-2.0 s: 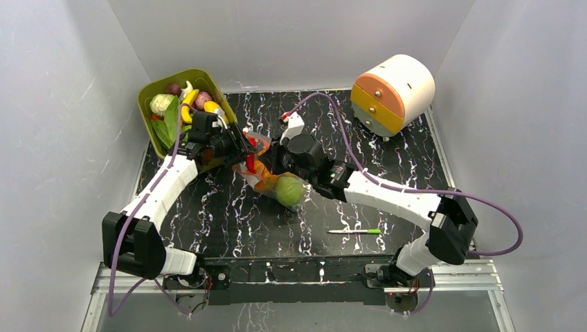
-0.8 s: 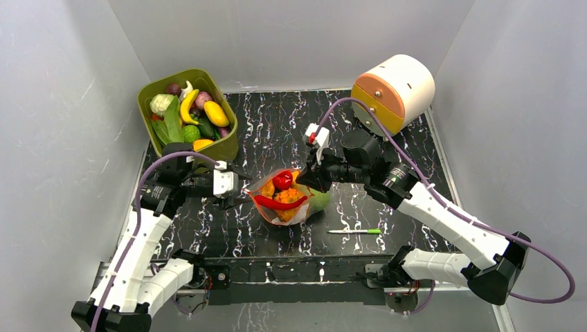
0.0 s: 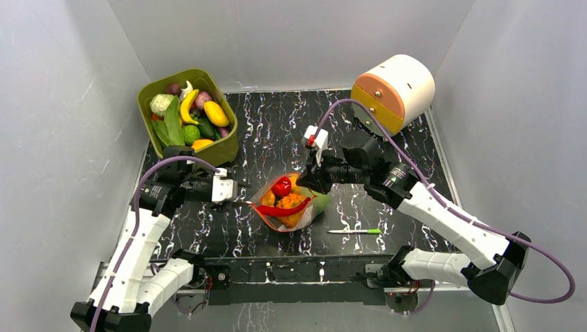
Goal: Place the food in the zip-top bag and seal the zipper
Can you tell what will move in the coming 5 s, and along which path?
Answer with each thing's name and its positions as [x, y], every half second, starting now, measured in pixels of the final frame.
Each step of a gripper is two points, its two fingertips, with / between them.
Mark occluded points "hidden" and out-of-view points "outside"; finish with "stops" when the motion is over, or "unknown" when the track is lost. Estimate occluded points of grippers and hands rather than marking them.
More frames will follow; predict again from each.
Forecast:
clear zip-top bag with red zipper: [289, 202] [289, 204] [287, 203] [283, 199] [284, 195] [285, 190] [283, 186] [280, 185] [279, 187] [281, 188] [287, 187]
green cabbage: [316, 201] [315, 201] [310, 197] [305, 194] [305, 188] [302, 185] hidden hidden hidden hidden hidden
long red chili pepper: [283, 210] [283, 213] [285, 214] [284, 209] [285, 205] [287, 199] [286, 193] [282, 191] [279, 194] [280, 192] [287, 186]
round red pepper: [282, 187] [280, 190] [277, 192] [273, 188] [274, 184] [276, 180] [273, 177] [269, 178] [268, 181] [269, 180] [275, 178]
robot's left gripper: [252, 188]/[251, 202] [252, 190]/[251, 207] [253, 192]/[252, 211] [253, 194]/[252, 210] [254, 195]/[254, 205] [256, 196]/[256, 196] [258, 181]/[258, 181] [260, 182]/[260, 182] [259, 185]/[259, 185] [258, 185]/[258, 185] [251, 175]/[251, 175]
robot's right gripper: [296, 182]/[296, 182] [294, 182]/[294, 182] [293, 180]/[293, 180] [290, 175]/[290, 175] [292, 172]/[292, 172] [295, 169]/[296, 167] [310, 174]/[318, 164] [319, 183]/[326, 170] [309, 183]/[312, 174] [309, 178]/[309, 178] [336, 170]/[336, 170]

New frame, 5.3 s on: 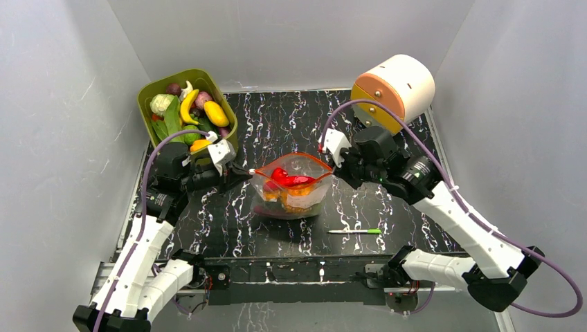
clear zip-top bag with red zipper: [291, 186] [285, 190] [284, 191] [284, 194] [283, 196] stops
long red chili pepper: [292, 182] [285, 185] [285, 186] stops
round red pepper: [279, 176] [272, 181] [272, 181] [271, 182] stops
purple sweet potato: [270, 209] [261, 211] stops
robot's left gripper: [253, 174]/[253, 174] [258, 176]/[258, 176] [258, 177]/[258, 177] [259, 179]/[259, 179] [260, 181]/[260, 181] [260, 181]/[260, 181] [260, 182]/[260, 182] [260, 182]/[260, 182] [261, 180]/[261, 180] [261, 176]/[263, 187] [264, 179]/[264, 179]
robot's right gripper: [335, 173]/[335, 173] [322, 181]/[328, 170] [298, 164]/[303, 151] [267, 179]/[268, 166] [261, 182]/[261, 172] [258, 182]/[258, 177] [258, 179]/[258, 178] [263, 180]/[263, 179] [267, 179]/[267, 178] stops

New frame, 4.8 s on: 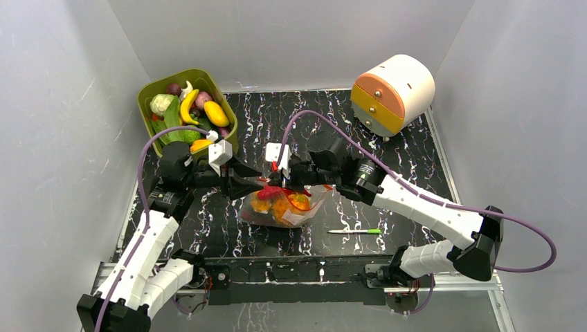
long red chili pepper: [283, 190] [284, 189] [288, 189] [294, 190] [291, 191] [291, 192] [289, 190] [286, 187] [283, 183] [278, 179] [280, 180]
robot's left gripper: [262, 176]/[264, 186] [263, 178]/[263, 178] [262, 176]/[262, 176] [264, 177]/[265, 184] [267, 175]/[268, 183] [267, 180]/[267, 180] [263, 172]/[263, 172] [260, 168]/[260, 168] [254, 163]/[254, 163] [246, 157]/[246, 157] [243, 160]/[243, 160]
robot's right gripper: [268, 181]/[268, 181] [269, 178]/[269, 177] [282, 180]/[282, 179] [287, 183]/[287, 183] [281, 185]/[282, 185] [280, 185]/[280, 185] [284, 181]/[284, 180] [297, 184]/[297, 183] [313, 189]/[313, 189] [329, 186]/[329, 185] [326, 192]/[327, 191]

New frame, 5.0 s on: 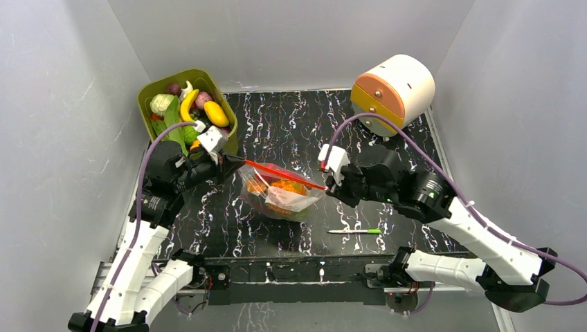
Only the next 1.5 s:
clear zip-top bag with red zipper: [281, 192] [282, 211] [284, 201] [296, 179]
green cabbage: [295, 207] [303, 226] [304, 221] [315, 202]
round red pepper: [267, 178] [270, 196] [278, 183] [288, 164]
bumpy orange fruit: [288, 195] [286, 210] [292, 197] [307, 175]
purple sweet potato: [260, 202] [268, 224] [271, 221] [282, 204]
robot's left gripper: [244, 159]/[244, 159] [236, 155]/[241, 161] [230, 148]/[249, 166] [227, 148]/[249, 165]
robot's right gripper: [327, 191]/[328, 190] [316, 202]/[317, 201] [320, 171]/[320, 171] [331, 142]/[331, 141]

